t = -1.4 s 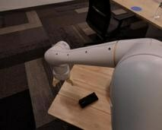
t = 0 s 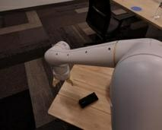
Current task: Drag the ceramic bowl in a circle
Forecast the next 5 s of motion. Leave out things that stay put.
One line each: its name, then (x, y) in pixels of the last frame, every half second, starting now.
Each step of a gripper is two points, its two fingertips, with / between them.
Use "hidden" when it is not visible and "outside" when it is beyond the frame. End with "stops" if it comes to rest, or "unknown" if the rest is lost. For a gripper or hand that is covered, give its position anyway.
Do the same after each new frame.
robot's right gripper: (57, 85)/(73, 84) (57, 85)/(73, 84) (57, 85)/(73, 84) (61, 83)/(77, 82) (82, 74)/(98, 76) (84, 73)/(100, 76) (92, 71)/(107, 74) (102, 70)/(118, 75) (104, 71)/(119, 76) (104, 79)/(119, 85) (104, 78)/(119, 83)

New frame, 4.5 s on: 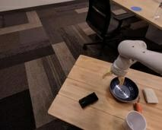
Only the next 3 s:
robot's right gripper: (104, 79)/(119, 85) (104, 78)/(119, 83) (116, 71)/(130, 76) (132, 73)/(147, 79) (143, 87)/(160, 97) (122, 94)/(139, 103) (103, 84)/(119, 87)

